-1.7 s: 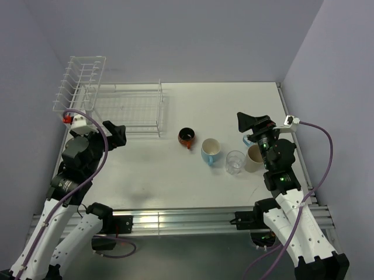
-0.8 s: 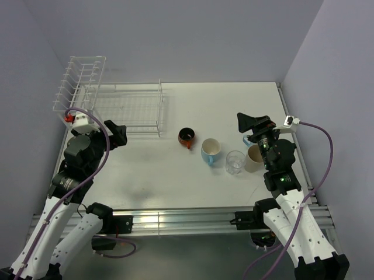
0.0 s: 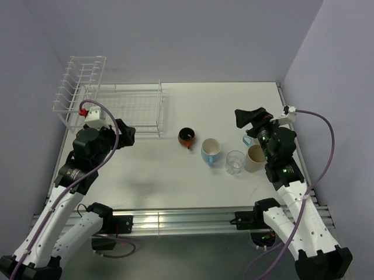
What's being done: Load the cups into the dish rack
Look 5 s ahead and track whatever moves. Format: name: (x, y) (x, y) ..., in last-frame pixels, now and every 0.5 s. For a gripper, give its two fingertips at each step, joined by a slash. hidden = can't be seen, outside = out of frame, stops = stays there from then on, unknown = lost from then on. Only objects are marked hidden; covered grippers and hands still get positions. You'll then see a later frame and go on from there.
light blue mug: (210, 151) (210, 151) (210, 151) (210, 151) (210, 151) (210, 150) (205, 142) (200, 134) (180, 117) (171, 113) (168, 113)
robot's left gripper: (113, 131)/(133, 128) (113, 131)/(133, 128) (112, 131)/(132, 128) (112, 132)/(132, 129) (112, 132)/(132, 129) (111, 132)/(132, 129) (114, 132)/(134, 130) (137, 125)/(153, 123) (151, 111)/(160, 109) (159, 112)/(163, 114) (160, 115)/(163, 117)
robot's right gripper: (237, 110)/(251, 117) (220, 130)/(235, 132) (203, 146)/(214, 145) (202, 149)/(212, 147) (200, 151)/(208, 149) (200, 150)/(204, 149) (205, 151)/(205, 151) (199, 128)/(199, 128) (182, 107)/(182, 107) (176, 106)/(176, 106) (176, 104)/(176, 104)

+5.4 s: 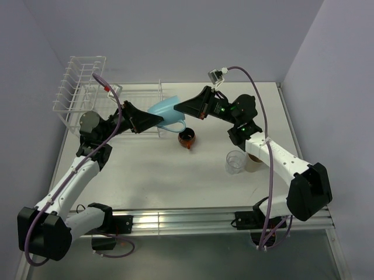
light blue mug: (167, 113) (167, 113) (168, 111) (166, 111) (153, 91) (141, 80) (133, 83) (129, 89) (125, 95) (125, 99) (124, 99)
robot's left gripper: (161, 117)/(163, 117) (161, 116)/(162, 115) (161, 115)/(163, 114) (158, 113)/(163, 112) (142, 98)/(151, 96) (128, 76)/(143, 70) (124, 83)/(139, 79) (118, 92)/(132, 89) (116, 96)/(131, 93) stops
robot's right gripper: (174, 106)/(174, 106) (173, 106)/(173, 106) (174, 103)/(174, 103) (176, 103)/(177, 103) (193, 99)/(196, 100) (197, 106)/(204, 109) (195, 112)/(204, 114) (188, 118)/(197, 119) (185, 120)/(195, 121) (183, 121)/(193, 122) (182, 122)/(192, 123)

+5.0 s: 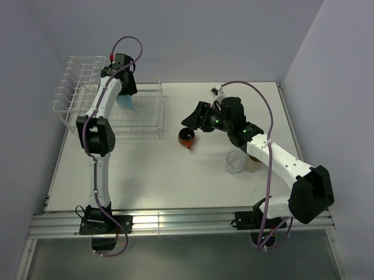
light blue mug: (124, 99) (124, 99) (127, 100) (128, 100) (128, 100) (128, 100) (125, 99) (121, 96) (120, 93) stops
robot's left gripper: (116, 97)/(130, 95) (115, 97)/(131, 95) (115, 96)/(132, 94) (118, 93)/(134, 90) (133, 90)/(144, 89) (140, 101)/(148, 101) (134, 103)/(141, 102) (128, 105)/(135, 104) (127, 105)/(134, 104) (129, 107)/(138, 106) (130, 104)/(141, 103)

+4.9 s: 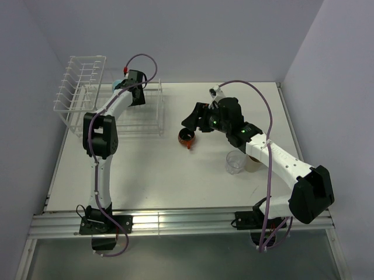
robot's left gripper: (129, 105)/(139, 104) (134, 100)/(145, 99) (131, 96)/(142, 95) (128, 97)/(139, 97) (125, 99)/(136, 99) (123, 99)/(134, 99) (123, 101)/(133, 100) (123, 100)/(133, 99) (123, 98)/(130, 97) (124, 93)/(128, 93) (122, 94)/(126, 94)

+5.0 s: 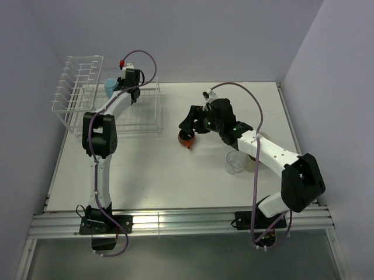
light blue mug: (113, 90) (113, 90) (112, 90) (110, 90) (109, 90) (106, 91) (105, 91) (104, 92) stops
robot's left gripper: (122, 94)/(126, 94) (121, 95)/(125, 94) (121, 95)/(125, 94) (122, 95)/(125, 95) (120, 97)/(124, 96) (116, 100)/(120, 100) (114, 101)/(118, 100) (113, 101)/(118, 100) stops
robot's right gripper: (179, 126)/(191, 126) (165, 119)/(176, 119) (153, 115)/(164, 114) (151, 110)/(161, 110) (154, 112)/(157, 112) stops

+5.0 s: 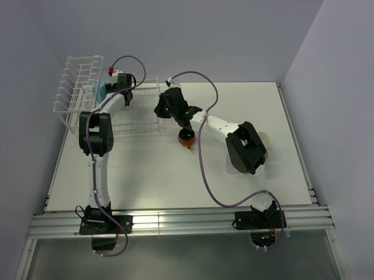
small orange mug: (186, 138) (186, 138) (186, 138) (186, 138) (186, 138) (186, 138) (187, 139) (189, 135) (194, 119) (190, 115) (185, 112)
robot's left gripper: (111, 102)/(120, 100) (122, 91)/(135, 89) (121, 76)/(137, 72) (113, 77)/(130, 71) (113, 93)/(130, 88) (119, 98)/(135, 93) (121, 101)/(137, 97) (126, 105)/(142, 101) (143, 99)/(156, 95) (157, 106)/(164, 101) (161, 105)/(167, 105)
robot's right gripper: (157, 111)/(157, 111) (156, 111)/(160, 111) (155, 113)/(165, 113) (166, 99)/(175, 99) (182, 128)/(189, 126) (178, 138)/(185, 137) (177, 140)/(182, 139) (181, 141)/(181, 141) (193, 111)/(193, 111) (182, 113)/(182, 113) (180, 106)/(180, 106)

